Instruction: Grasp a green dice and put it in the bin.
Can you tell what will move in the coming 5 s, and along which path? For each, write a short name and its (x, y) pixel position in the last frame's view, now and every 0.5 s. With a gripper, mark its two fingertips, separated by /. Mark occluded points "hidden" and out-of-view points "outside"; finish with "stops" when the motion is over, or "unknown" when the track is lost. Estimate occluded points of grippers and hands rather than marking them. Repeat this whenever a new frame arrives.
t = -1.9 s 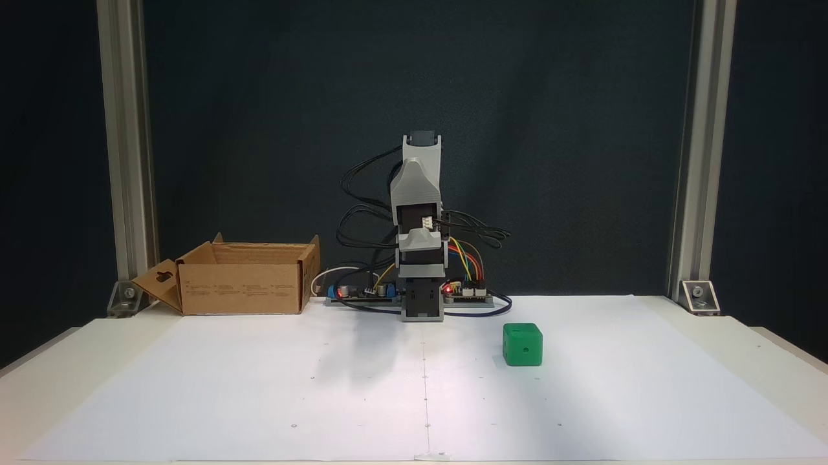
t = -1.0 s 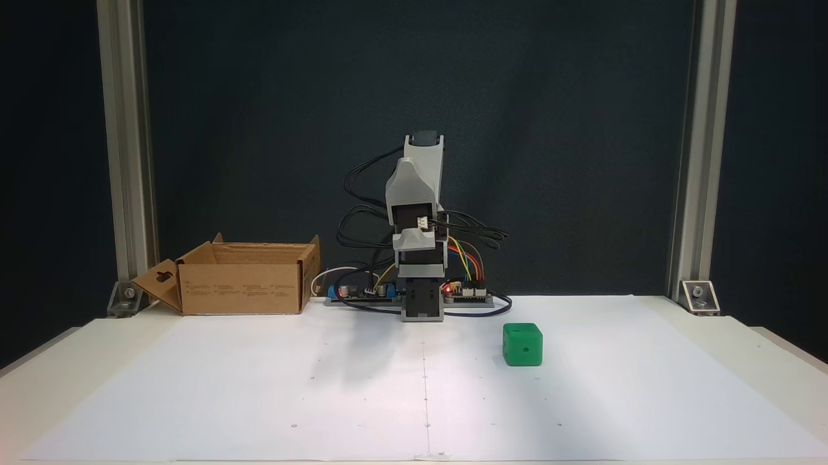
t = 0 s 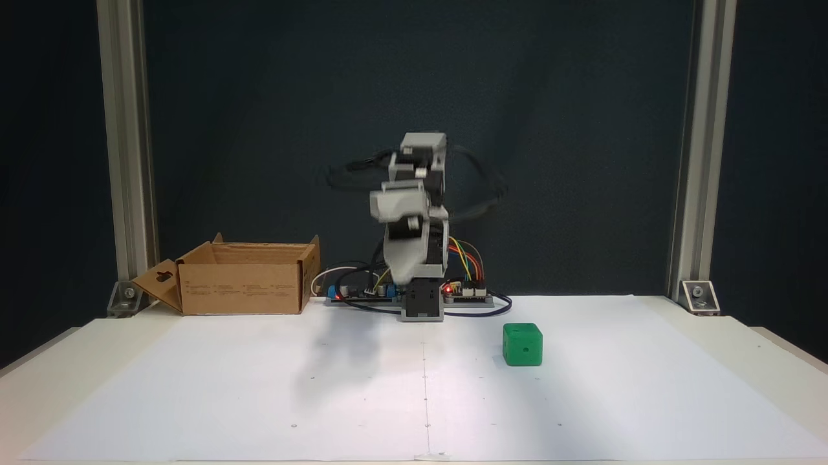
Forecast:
gripper: (398, 180)/(400, 234) (420, 184)/(414, 218) (486, 225)/(454, 235) (528, 243)/(481, 250) (547, 263)/(497, 267) (571, 259)/(520, 266) (580, 261)/(527, 271) (581, 262)/(528, 272) (569, 280)/(517, 286) (576, 292)/(524, 299) (581, 306)/(529, 312)

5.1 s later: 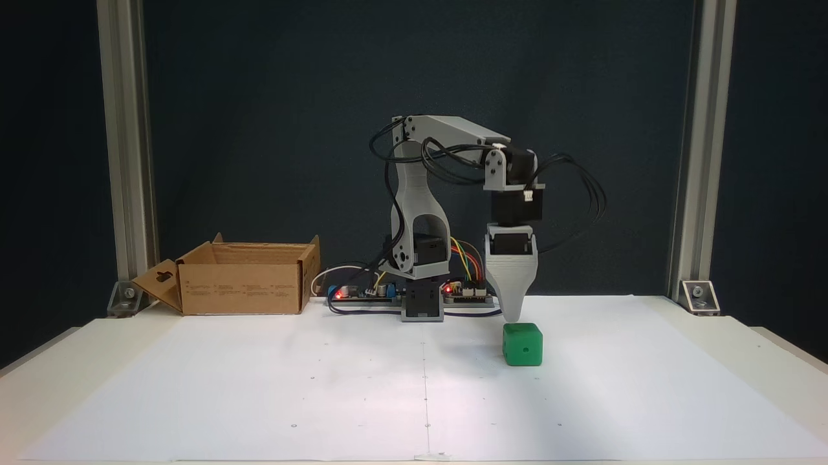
green dice: (523, 345) (523, 345) (523, 345) (523, 345) (521, 344) (510, 340) (468, 291) (427, 242) (367, 225) (295, 230) (252, 232)
gripper: (578, 313)/(526, 317) (578, 336)/(527, 340) (590, 339)/(543, 346) (581, 346)/(539, 350) (565, 357)/(536, 360) (548, 355)/(522, 357) (547, 266)/(519, 270) (487, 246)/(464, 250) (321, 214)/(332, 225) (235, 214)/(255, 224) (219, 242)/(232, 252)

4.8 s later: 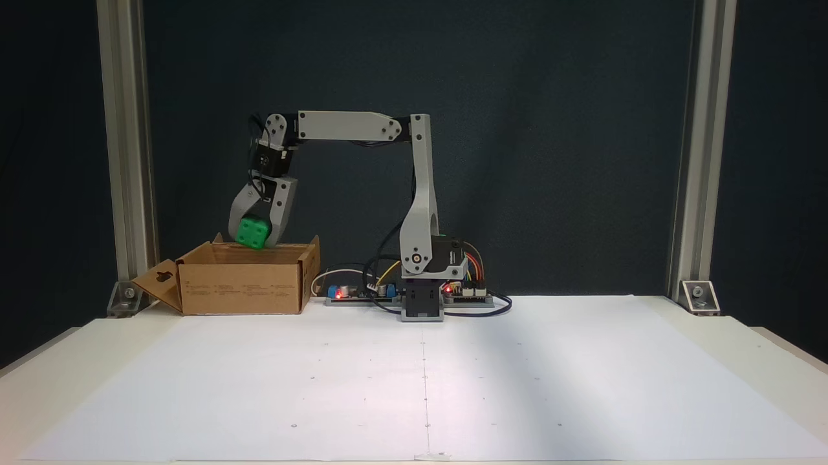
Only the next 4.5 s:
gripper: (224, 237)/(238, 246) (212, 232)/(234, 249) (177, 174)/(204, 203) (221, 111)/(251, 163) (380, 216)/(389, 257) (433, 162)/(432, 220) (426, 174)/(426, 234) (429, 224)/(428, 278) (438, 189)/(439, 246) (440, 191)/(441, 247)

